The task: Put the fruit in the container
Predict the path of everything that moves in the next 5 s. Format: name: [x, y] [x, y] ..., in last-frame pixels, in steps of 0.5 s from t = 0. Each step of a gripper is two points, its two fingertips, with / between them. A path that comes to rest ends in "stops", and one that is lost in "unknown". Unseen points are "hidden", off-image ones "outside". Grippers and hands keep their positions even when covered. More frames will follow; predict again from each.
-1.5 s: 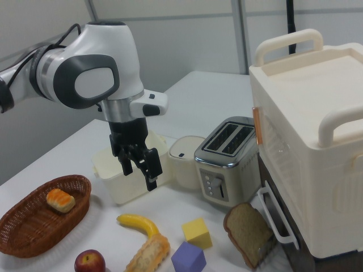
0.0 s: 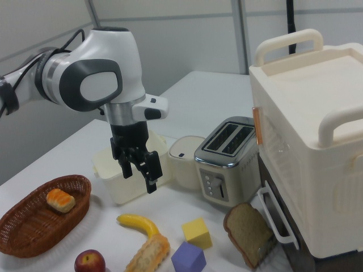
red apple: [90, 265] [90, 265] [89, 265] [88, 265] [86, 266] [88, 245] [92, 212] [97, 179] [109, 162] [116, 151] hidden
gripper: [152, 192]/[130, 178] [149, 194]/[127, 181] [120, 213]/[96, 204] [100, 241]/[75, 235] [100, 261]/[75, 256] [102, 268]/[77, 264] [95, 264]/[73, 260] [112, 182]/[92, 176] [129, 151]/[118, 139] [129, 163]/[120, 149] [129, 156]/[119, 144]

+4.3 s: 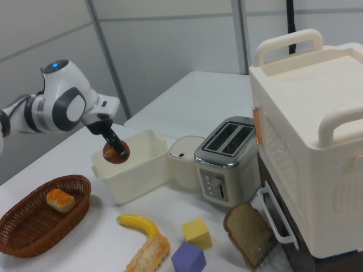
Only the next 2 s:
gripper: [126, 156]/[117, 144] [131, 157]/[121, 144] [122, 159]/[110, 150] [130, 170]/[112, 160] [145, 174]/[120, 162]

